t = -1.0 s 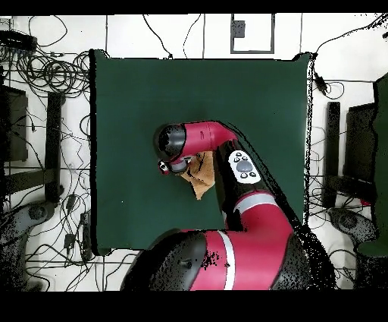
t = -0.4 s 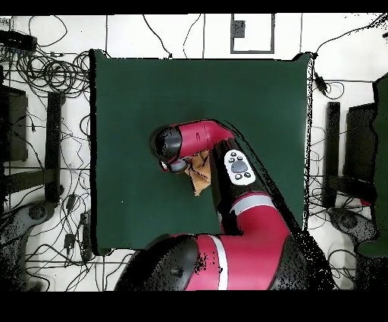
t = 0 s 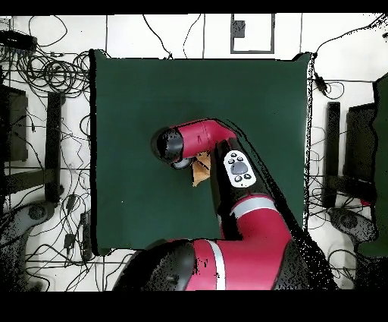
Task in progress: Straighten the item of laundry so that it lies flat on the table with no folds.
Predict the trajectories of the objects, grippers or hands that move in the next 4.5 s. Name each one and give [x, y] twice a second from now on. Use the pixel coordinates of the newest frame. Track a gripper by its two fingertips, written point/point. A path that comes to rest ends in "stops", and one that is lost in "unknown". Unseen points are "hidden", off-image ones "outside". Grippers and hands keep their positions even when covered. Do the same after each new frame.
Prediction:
tan cloth: [199, 160] [202, 159] [202, 159] [211, 149] [218, 142] [219, 139] [217, 135] [233, 128] [252, 127] [262, 130]
gripper: [175, 157]/[185, 152] [185, 151]/[185, 151] [185, 151]/[185, 151] [198, 143]/[198, 143] [220, 124]/[220, 124] [225, 124]/[225, 124] [225, 120]/[225, 120] [255, 120]/[255, 120] [299, 128]/[299, 128] [283, 129]/[283, 129]

